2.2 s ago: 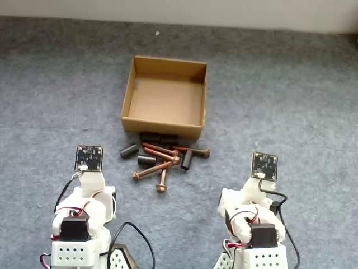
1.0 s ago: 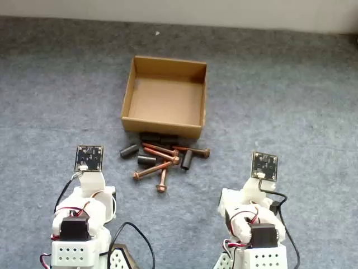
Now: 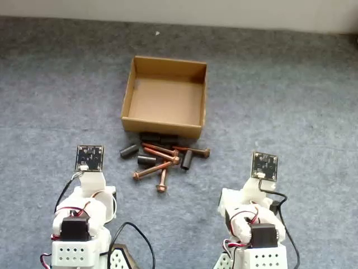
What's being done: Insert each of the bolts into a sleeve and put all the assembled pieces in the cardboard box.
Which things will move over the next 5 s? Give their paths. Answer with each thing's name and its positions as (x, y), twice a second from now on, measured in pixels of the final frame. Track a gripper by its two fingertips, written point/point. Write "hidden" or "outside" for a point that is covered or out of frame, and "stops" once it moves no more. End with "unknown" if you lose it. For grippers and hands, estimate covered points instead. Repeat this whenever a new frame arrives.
left gripper: (98, 197)/(104, 197) (95, 192)/(101, 193) (90, 188)/(96, 189) (86, 186)/(91, 187) (85, 186)/(91, 187) (82, 187)/(87, 187) (80, 187)/(86, 187) (80, 187)/(86, 187) (80, 187)/(86, 187) (80, 187)/(86, 187) (79, 184)/(84, 184)
right gripper: (239, 201)/(274, 210) (239, 192)/(286, 195) (240, 185)/(294, 185) (243, 181)/(294, 181) (240, 170)/(280, 168) (209, 161)/(242, 155) (188, 156)/(216, 149) (183, 158)/(207, 153) (178, 160)/(197, 157) (186, 154)/(198, 153) (216, 160)/(227, 160)

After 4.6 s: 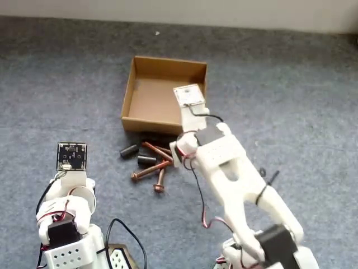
copper bolt: (161, 154) (161, 154) (161, 154) (161, 154) (161, 154) (161, 154) hidden (166, 159) (168, 159) stops
left gripper: (80, 187)/(86, 187) (78, 184)/(84, 184) (98, 165)/(103, 167) (127, 146)/(132, 153) (160, 137)/(164, 150) (181, 142)/(183, 157) (190, 146)/(190, 156) (187, 142)/(188, 148) (178, 135)/(181, 140) (162, 135)/(166, 139) (144, 135)/(151, 139)
right gripper: (188, 153)/(199, 151) (223, 162)/(234, 162) (234, 168)/(245, 168) (246, 170)/(257, 172) (255, 171)/(266, 174) (260, 172)/(271, 175) (261, 172)/(272, 175) (261, 172)/(272, 175) (261, 172)/(272, 175) (254, 164)/(265, 167) (243, 151)/(254, 153)

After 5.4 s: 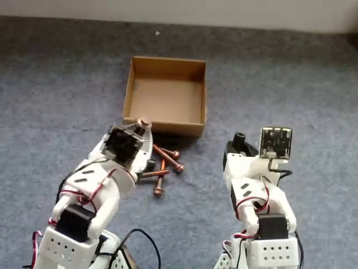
black sleeve: (238, 142) (196, 142) (166, 159) (164, 157) (163, 155) (168, 152) (171, 150) (171, 150) (179, 151) (187, 152) (193, 153)
copper bolt: (139, 131) (120, 120) (141, 123) (148, 127) (156, 132) (161, 135) (163, 133) (171, 147) (179, 149) (187, 151) (193, 152)
left gripper: (138, 126)/(148, 128) (115, 117)/(126, 118) (135, 119)/(148, 120) (142, 123)/(155, 125) (149, 127)/(162, 129) (155, 131)/(168, 134) (160, 135)/(172, 139) (159, 138)/(173, 146) (136, 146)/(149, 151) (114, 153)/(125, 157) (96, 160)/(106, 161)
right gripper: (230, 142)/(244, 142) (188, 145)/(202, 138) (159, 161)/(172, 152) (158, 160)/(170, 149) (157, 159)/(167, 145) (162, 156)/(172, 142) (164, 153)/(175, 140) (165, 152)/(177, 140) (172, 153)/(185, 142) (180, 153)/(193, 145) (185, 150)/(199, 144)

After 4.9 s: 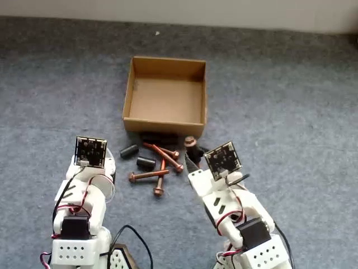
black sleeve: (193, 153) hidden hidden hidden hidden hidden hidden (180, 105) stops
copper bolt: (193, 152) hidden hidden hidden (181, 108) (181, 108) hidden (181, 108) stops
left gripper: (96, 160)/(106, 161) (96, 160)/(106, 161) (96, 160)/(106, 161) (96, 160)/(106, 161) (96, 160)/(106, 161) (90, 160)/(99, 161) (80, 160)/(88, 160) stops
right gripper: (186, 153)/(200, 147) (182, 138)/(196, 133) (179, 123)/(192, 118) (175, 108)/(188, 104) (172, 98)/(193, 92) (164, 107)/(183, 98) (149, 138)/(165, 125) (140, 165)/(153, 152) (137, 166)/(150, 153) (141, 168)/(152, 156) (144, 167)/(152, 157)

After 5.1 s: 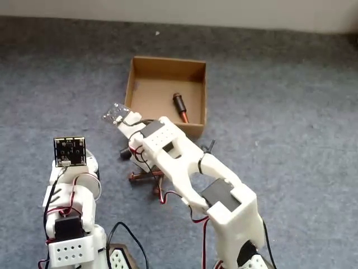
black sleeve: hidden hidden hidden (218, 156) (227, 154) (238, 152) (245, 150) stops
left gripper: (79, 161)/(87, 161) (79, 161)/(87, 161) (79, 161)/(87, 161) (79, 161)/(87, 161) (89, 150)/(95, 150) (101, 136)/(105, 136) (116, 129)/(119, 131) (142, 138)/(144, 144) (161, 146)/(162, 156) (168, 151)/(167, 163) (171, 155)/(169, 164)
right gripper: (144, 166)/(152, 157) (164, 146)/(173, 139) (186, 151)/(197, 146) (207, 156)/(220, 153) (220, 154)/(233, 152) (230, 149)/(244, 149) (237, 147)/(251, 148) stops

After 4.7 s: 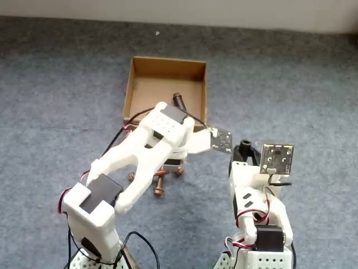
black sleeve: (245, 150) (245, 151) (245, 152) (245, 151) (244, 150) (244, 150) (239, 151) (226, 152) (200, 155) (171, 159) (156, 164)
copper bolt: (169, 160) (169, 160) (169, 160) hidden hidden hidden hidden (126, 147) (124, 140) (128, 133) (138, 134)
left gripper: (170, 153)/(168, 165) (171, 156)/(169, 164) (171, 156)/(169, 161) (170, 150)/(169, 155) (163, 149)/(164, 154) (150, 151)/(154, 157) (138, 149)/(145, 154) (127, 141)/(138, 145) (119, 133)/(132, 134) (121, 130)/(135, 128) (131, 129)/(146, 129)
right gripper: (237, 147)/(251, 148) (237, 148)/(252, 149) (237, 148)/(251, 149) (236, 147)/(251, 148) (236, 147)/(251, 148) (236, 147)/(251, 148) (231, 148)/(245, 148) (218, 150)/(232, 148) (192, 154)/(205, 148) (163, 161)/(176, 151) (148, 168)/(161, 155)

